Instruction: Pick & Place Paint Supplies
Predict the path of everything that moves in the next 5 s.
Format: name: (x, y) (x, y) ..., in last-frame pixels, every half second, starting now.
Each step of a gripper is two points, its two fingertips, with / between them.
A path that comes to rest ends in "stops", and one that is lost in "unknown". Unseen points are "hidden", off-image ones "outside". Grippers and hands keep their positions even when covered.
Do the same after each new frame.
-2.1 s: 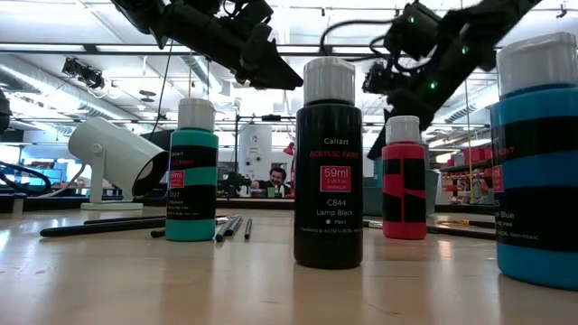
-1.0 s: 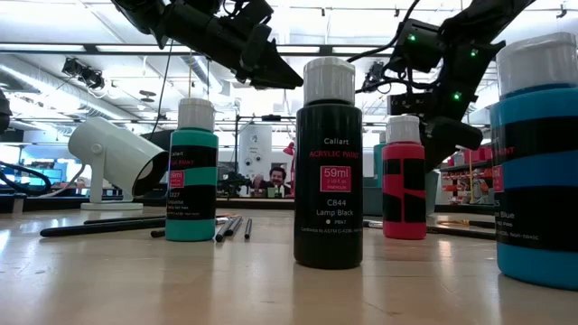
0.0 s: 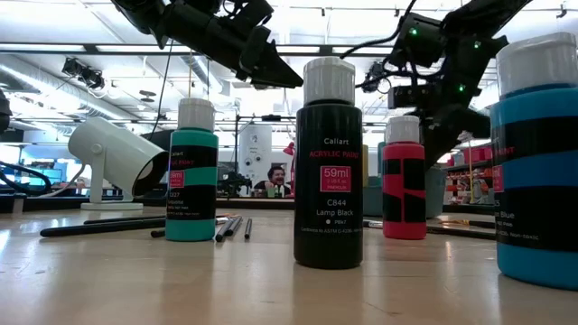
large teal paint bottle: (390, 172) (384, 167) (385, 167) (385, 167) (383, 168) (375, 169) stops
robot's left gripper: (296, 85)/(302, 84) (296, 85)/(302, 83) (295, 87)/(302, 85) (295, 88)/(301, 86) (294, 89)/(301, 87) (294, 90)/(301, 87) (293, 92)/(299, 90) (297, 90)/(300, 88) (301, 85)/(302, 81) (302, 58)/(293, 45) (301, 65)/(298, 56)
robot's right gripper: (415, 173)/(415, 173) (421, 163)/(421, 163) (426, 163)/(425, 163) (425, 162)/(425, 162) (420, 161)/(419, 161) (415, 156)/(409, 155) (399, 137)/(393, 136) (394, 132)/(394, 132) (372, 116)/(371, 116) (371, 67)/(361, 77) (394, 107)/(372, 123)

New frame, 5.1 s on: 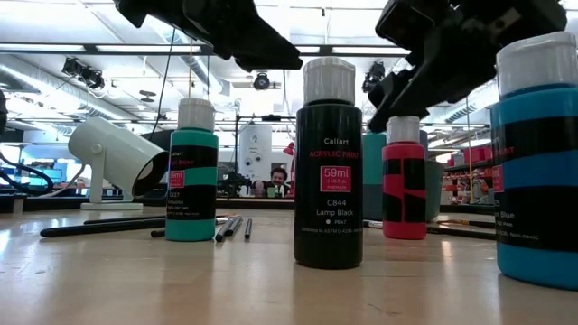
small red paint bottle: (404, 179) (392, 156) (394, 150) (415, 172) (422, 186) stops
large purple paint bottle: (411, 167) (411, 167) (411, 167) (411, 167) (402, 168) (399, 169) stops
robot's left gripper: (301, 65)/(298, 56) (301, 64)/(297, 57) (302, 64)/(297, 56) (302, 63)/(298, 55) (302, 64)/(299, 57) (302, 63)/(299, 57) (302, 64)/(299, 57) (302, 64)/(299, 57) (302, 64)/(299, 57) (297, 64)/(290, 53) (228, 80)/(195, 57)
robot's right gripper: (396, 113)/(373, 129) (401, 127)/(385, 135) (392, 64)/(384, 71) (415, 145)/(412, 145) (419, 164)/(418, 163) (419, 166)/(419, 163) (420, 166)/(420, 163) (421, 166)/(423, 161) (413, 156)/(417, 149) (387, 89)/(391, 87) (363, 24)/(356, 40)

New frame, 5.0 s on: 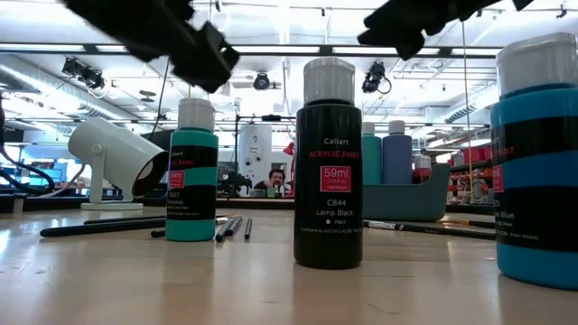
robot's left gripper: (228, 80)/(195, 57) (216, 110)/(184, 86) (231, 127)/(199, 108) (230, 138)/(208, 127) (283, 79)/(273, 64) (341, 65)/(345, 59) (340, 129)/(345, 126) (335, 158)/(341, 156) (335, 155)/(342, 155) (344, 76)/(348, 68) (319, 10)/outside
robot's right gripper: (363, 24)/(356, 40) (326, 37)/(321, 53) (321, 41)/(317, 55) (321, 42)/(317, 56) (327, 47)/(322, 60) (392, 59)/(390, 65) (398, 64)/(394, 70) (397, 63)/(393, 69) (397, 63)/(393, 69) (404, 54)/(395, 66) outside/(413, 24)

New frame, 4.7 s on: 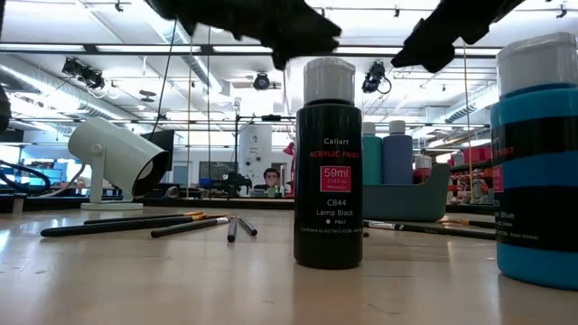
small blue paint bottle: (545, 162) (545, 162) (545, 162) (545, 162) (505, 109) (466, 98) (445, 139) (425, 179) (422, 187) stops
robot's left gripper: (337, 43)/(339, 31) outside outside outside outside outside outside outside outside outside outside
robot's right gripper: (405, 45)/(391, 63) outside/(445, 8) outside/(460, 44) outside/(468, 74) outside/(462, 23) (394, 48)/(384, 53) (406, 143)/(405, 142) (409, 163)/(411, 161) (410, 163)/(414, 159) (412, 161)/(417, 155) (393, 105)/(394, 109)

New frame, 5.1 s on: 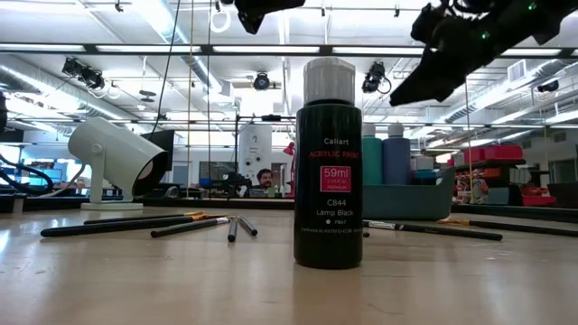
robot's left gripper: outside (296, 2)/outside (291, 17)/(289, 5) (282, 21)/(279, 8) (274, 5)/outside outside (226, 21)/(207, 7) (189, 3)/outside outside stops
robot's right gripper: (391, 96)/(390, 102) (385, 70)/(382, 80) (380, 70)/(377, 81) (370, 79)/(364, 90) (377, 18)/(357, 38) outside outside outside/(369, 3) outside outside outside/(293, 29)

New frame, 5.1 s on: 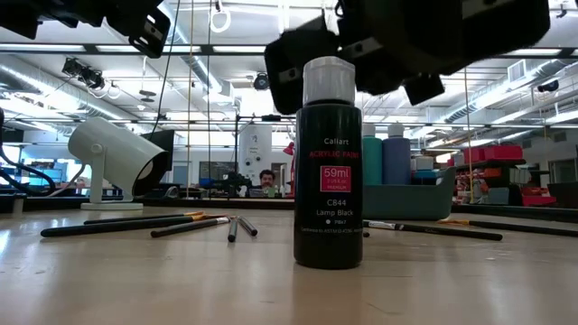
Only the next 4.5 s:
small black paint bottle: (329, 164) (331, 164) (333, 112) (338, 79) (355, 123) (372, 166) (379, 182) (381, 186) stops
robot's right gripper: (360, 9)/(291, 41) (346, 60)/(283, 82) outside/(274, 7) (345, 60)/(341, 62) (370, 119)/(374, 119) (358, 141)/(365, 141) (355, 157)/(363, 157) (348, 133)/(357, 133) (353, 42)/(350, 52) outside

